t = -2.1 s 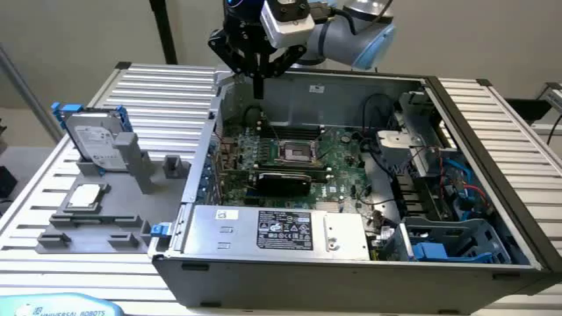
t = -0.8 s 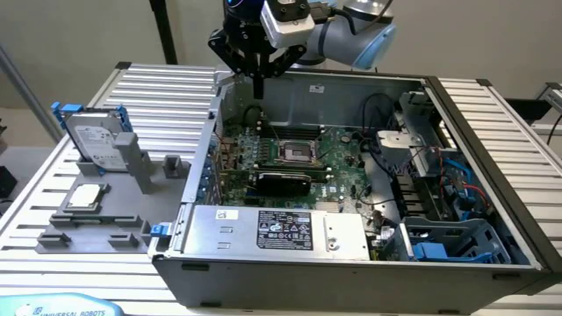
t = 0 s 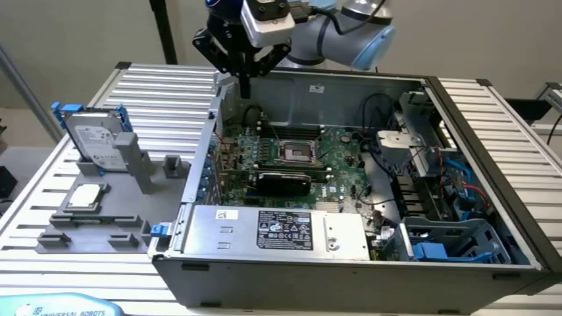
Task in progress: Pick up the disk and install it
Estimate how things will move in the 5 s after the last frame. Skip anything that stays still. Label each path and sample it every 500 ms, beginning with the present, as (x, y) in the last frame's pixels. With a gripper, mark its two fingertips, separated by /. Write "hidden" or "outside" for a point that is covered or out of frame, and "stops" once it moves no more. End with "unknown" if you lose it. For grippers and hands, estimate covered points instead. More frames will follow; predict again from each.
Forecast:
black two-finger gripper: (243, 98)/(249, 98) (228, 98)/(233, 98) (213, 97)/(218, 97) (197, 97)/(202, 96) (182, 96)/(187, 95) (166, 96)/(172, 94) (151, 95)/(157, 93) (136, 94)/(143, 92) (122, 92)/(128, 90) (108, 92)/(114, 89) (95, 91)/(101, 88)

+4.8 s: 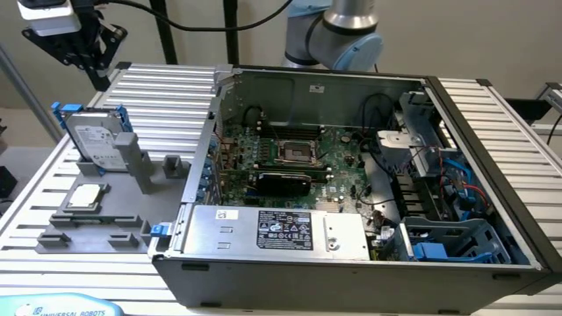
black two-finger gripper: (100, 91)/(106, 89) (87, 90)/(93, 87) (74, 89)/(80, 86) (65, 88)/(71, 85) (62, 87)/(69, 84) (59, 87)/(66, 83) stops

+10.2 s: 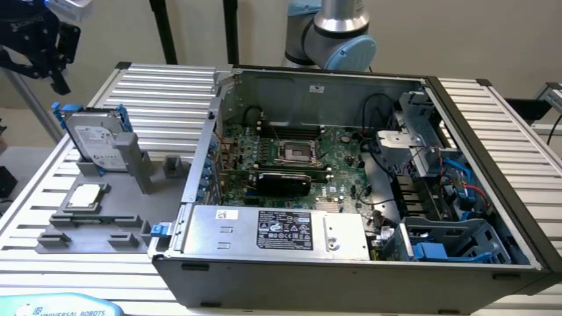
black two-finger gripper: (63, 95)/(68, 91) (63, 95)/(68, 91) (63, 95)/(68, 92) (63, 96)/(67, 92) (63, 96)/(67, 93) (63, 97)/(67, 93) (63, 98)/(67, 94) (63, 102)/(70, 95) (64, 106)/(73, 95) (64, 110)/(76, 96) (64, 114)/(78, 96)

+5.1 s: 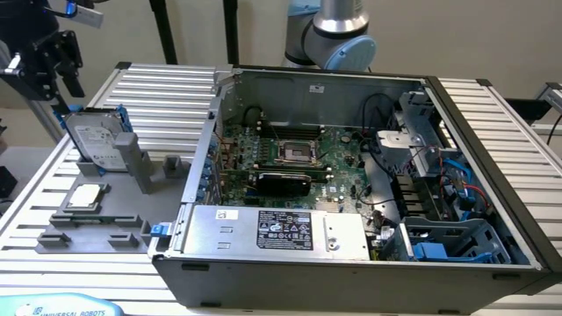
black two-finger gripper: (64, 115)/(79, 97) (67, 119)/(81, 101) (69, 123)/(83, 105) (71, 126)/(85, 107) (72, 128)/(86, 110) (74, 131)/(87, 112) (76, 133)/(89, 115) (76, 135)/(90, 118) stops

